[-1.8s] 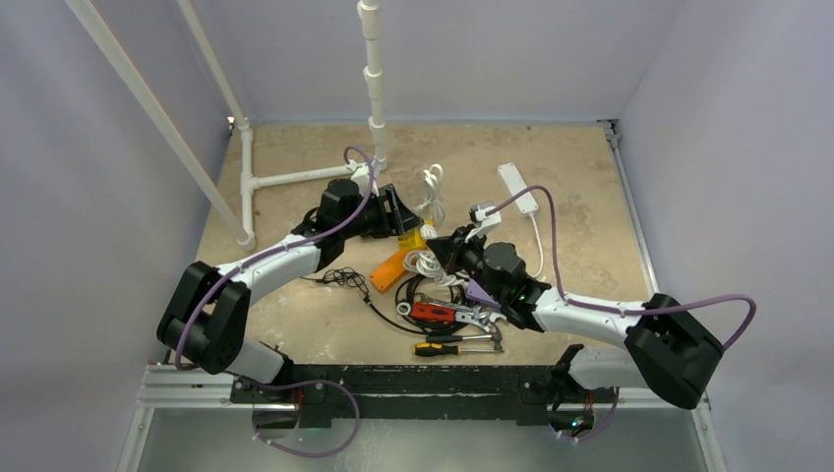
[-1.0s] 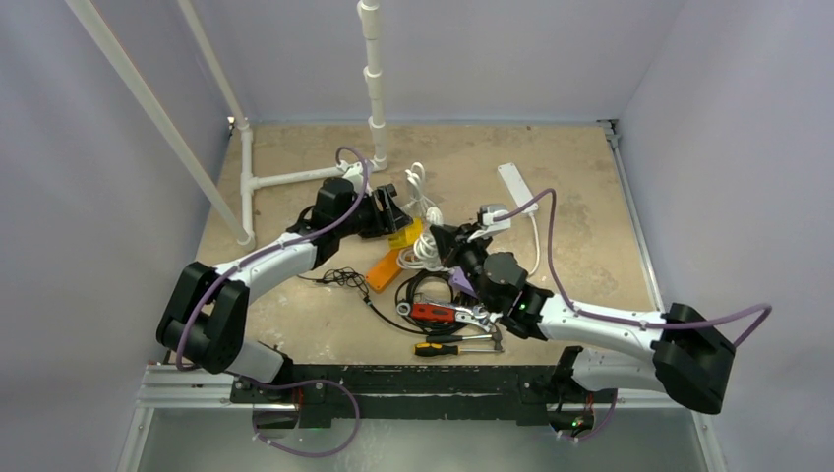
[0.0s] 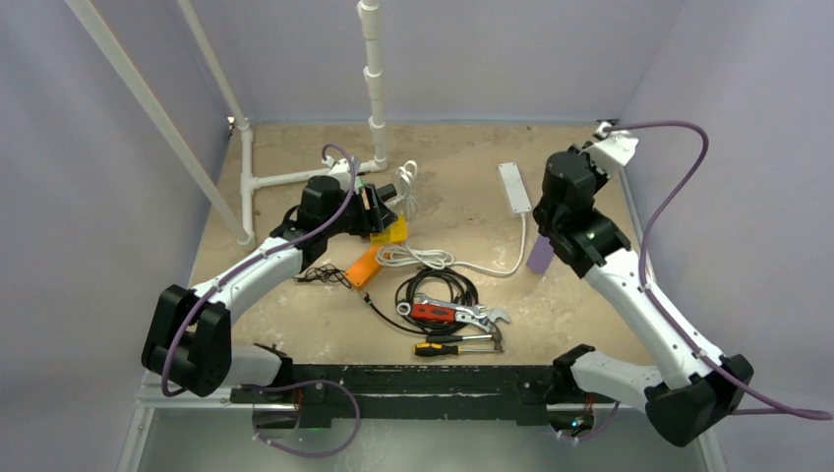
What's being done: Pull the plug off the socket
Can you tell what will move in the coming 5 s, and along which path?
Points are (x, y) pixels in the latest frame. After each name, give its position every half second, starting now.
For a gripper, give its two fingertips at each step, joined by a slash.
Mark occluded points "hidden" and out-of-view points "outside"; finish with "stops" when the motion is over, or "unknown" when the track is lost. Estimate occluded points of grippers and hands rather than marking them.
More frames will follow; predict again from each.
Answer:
yellow cube socket: (391, 229) (392, 231) (393, 232) (395, 232) (396, 233) (397, 235) (406, 239) (413, 242) (418, 244) (426, 237) (419, 236)
purple power strip: (543, 248) (563, 252) (563, 265) stops
white plug of orange strip: (395, 207) (396, 207) (397, 209) (399, 210) (402, 211) (405, 214) (416, 220) (425, 224) (432, 227) (440, 224) (430, 223)
bundled white cord with flat plug: (416, 257) (416, 260) (417, 263) (417, 263) (416, 264) (417, 265) (423, 267) (427, 269) (429, 271) (430, 271) (417, 270)
robot's left gripper: (376, 217)/(395, 216) (378, 217)/(396, 218) (383, 219)/(401, 220) (384, 218)/(401, 220) (388, 218)/(404, 222) (390, 218)/(406, 223) (396, 218)/(411, 223) (410, 227)/(425, 234) (410, 227)/(430, 236) (417, 238)/(439, 250) (415, 234)/(431, 244)
robot's right gripper: (589, 159)/(591, 160) (613, 160)/(616, 161) (586, 181)/(588, 183) (572, 165)/(599, 181) (485, 144)/(514, 137) (435, 200)/(461, 183) (414, 216)/(436, 201) (420, 207)/(439, 200) (433, 206)/(440, 204) (445, 205)/(452, 204) (437, 207)/(455, 204)

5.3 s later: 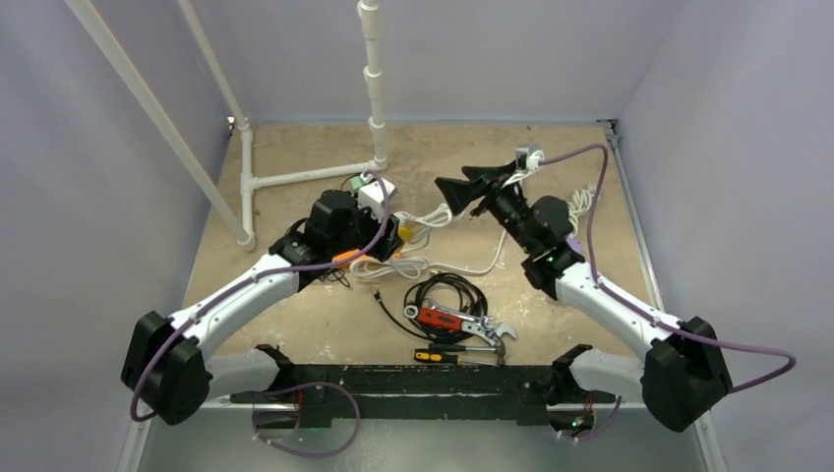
yellow cube socket: (397, 233) (392, 240) (396, 246) (396, 249) (395, 248) (394, 248) (394, 248) (398, 250) (401, 252) (403, 252) (409, 250)
white plug of orange strip: (405, 219) (401, 226) (409, 234) (412, 241) (411, 243) (411, 245) (411, 246) (415, 247) (420, 248) stops
bundled white cord with flat plug: (390, 267) (382, 267) (380, 272) (378, 275) (376, 276) (373, 276) (373, 277) (376, 278) (380, 278) (383, 278) (390, 275)
robot's left gripper: (384, 226)/(403, 240) (380, 227)/(397, 245) (388, 239)/(401, 260) (387, 239)/(400, 261) (387, 242)/(400, 263) (384, 240)/(398, 262) (383, 240)/(397, 261) (390, 243)/(402, 264) (392, 242)/(404, 264) (393, 243)/(406, 264) (401, 239)/(413, 262)
robot's right gripper: (439, 177)/(463, 167) (423, 203)/(435, 191) (408, 232)/(413, 223) (411, 247)/(418, 237) (408, 252)/(412, 245) (406, 247)/(410, 244) (404, 246)/(408, 244) (414, 252)/(417, 248) (414, 251)/(418, 247) (414, 251)/(419, 248) (426, 247)/(429, 244)

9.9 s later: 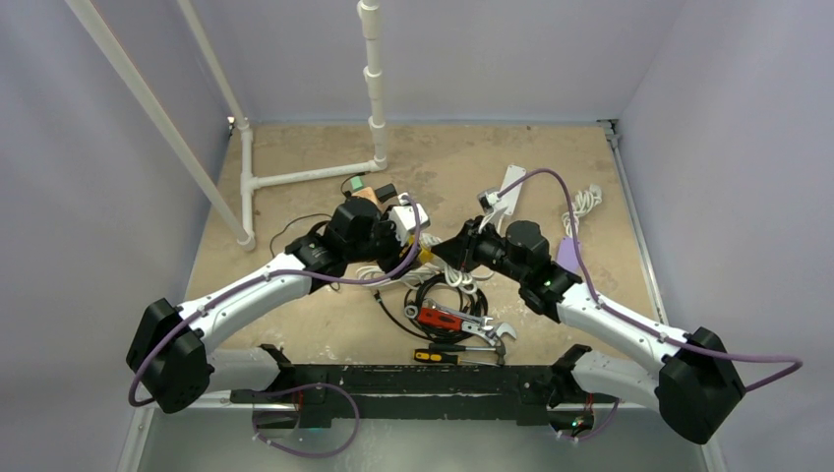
yellow cube socket: (417, 250) (422, 253) (420, 251) (415, 250) (406, 247) (394, 239) (386, 230) (381, 227) (380, 227) (383, 226) (394, 212)
orange power strip: hidden hidden hidden hidden hidden (387, 249) (444, 222) (521, 198) (519, 215) (534, 224) (523, 224)
white plug of orange strip: (431, 243) (435, 244) (435, 243) (432, 241) (442, 227) (450, 212) (486, 132) (547, 81) (586, 96) hidden hidden
bundled white cord with flat plug: (396, 274) (397, 274) (397, 274) (396, 277) (393, 276) (385, 271) (380, 264) (377, 261) (377, 261) (380, 262) (401, 249)
robot's left gripper: (407, 240)/(419, 260) (412, 242)/(423, 264) (410, 239)/(422, 260) (406, 240)/(418, 260) (398, 239)/(411, 258) (391, 234)/(406, 252) (376, 221)/(394, 234) (368, 218)/(387, 230) (368, 218)/(387, 230) (370, 218)/(389, 229) (384, 200)/(400, 209)
robot's right gripper: (432, 248)/(436, 246) (440, 249)/(443, 246) (439, 246)/(441, 244) (432, 249)/(436, 247) (445, 241)/(447, 239) (451, 234)/(455, 231) (485, 157)/(490, 156) (552, 77)/(558, 78) (580, 112)/(586, 115) (583, 154)/(588, 156) (569, 180)/(585, 189)

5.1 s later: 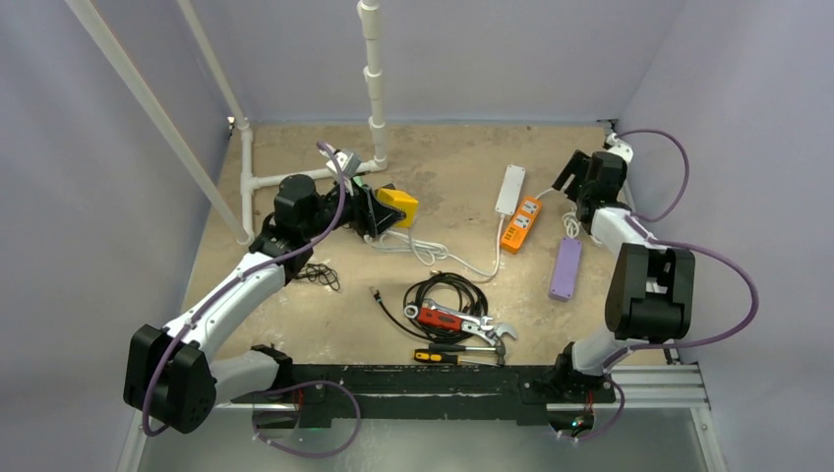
yellow cube socket: (397, 209) (405, 193) (396, 193) (409, 211) (418, 222) (417, 223) (416, 225) (414, 230) (412, 230) (409, 229) (405, 233)
bundled white cord with flat plug: (407, 245) (420, 233) (413, 232) (421, 251) (428, 264) (423, 263) (420, 264) (417, 268) (414, 267) (409, 266) (401, 269)
robot's left gripper: (390, 202)/(404, 212) (402, 186)/(409, 197) (394, 185)/(398, 200) (406, 202)/(409, 218) (417, 214)/(419, 231) (417, 215)/(420, 232) (413, 213)/(419, 231) (415, 220)/(417, 239) (409, 217)/(414, 238) (409, 217)/(414, 238) (405, 229)/(408, 249)
robot's right gripper: (562, 178)/(589, 192) (539, 140)/(572, 137) (450, 226)/(459, 193) (432, 252)/(431, 231) (431, 245)/(431, 226) (424, 242)/(425, 230) (421, 242)/(423, 231) (422, 250)/(423, 238) (418, 248)/(421, 237) (416, 248)/(419, 237) (408, 260)/(409, 250)

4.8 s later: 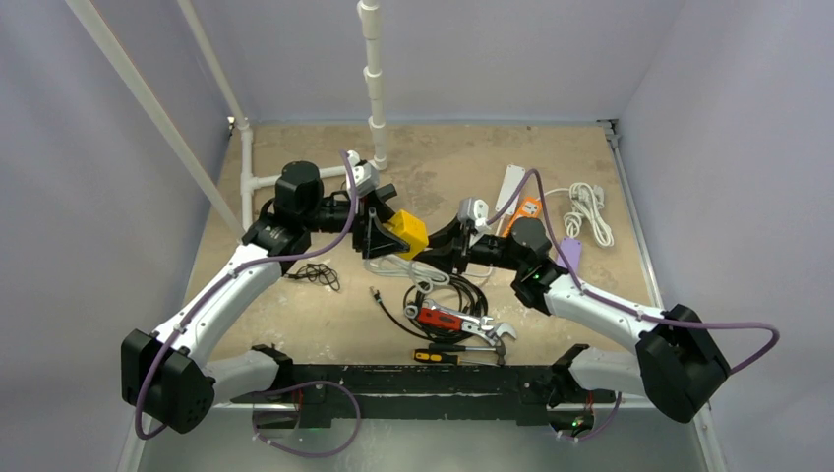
yellow cube socket: (407, 233) (404, 232) (403, 224) (403, 223) (406, 217) (422, 187) (421, 186) (415, 192) stops
bundled white cord with flat plug: (405, 270) (396, 267) (395, 258) (399, 260) (405, 257) (421, 234) (425, 237) (424, 245) stops
robot's left gripper: (407, 224)/(410, 245) (405, 220)/(410, 241) (404, 211)/(410, 232) (403, 211)/(409, 233) (403, 207)/(410, 229) (383, 187)/(407, 217) (409, 173)/(440, 203) (402, 174)/(430, 200) (403, 188)/(425, 209) stops
robot's right gripper: (412, 256)/(414, 245) (407, 253)/(410, 243) (403, 260)/(411, 231) (398, 250)/(408, 230) (404, 241)/(406, 235) (423, 205)/(429, 202) (424, 209)/(430, 206) (414, 223)/(421, 219) stops

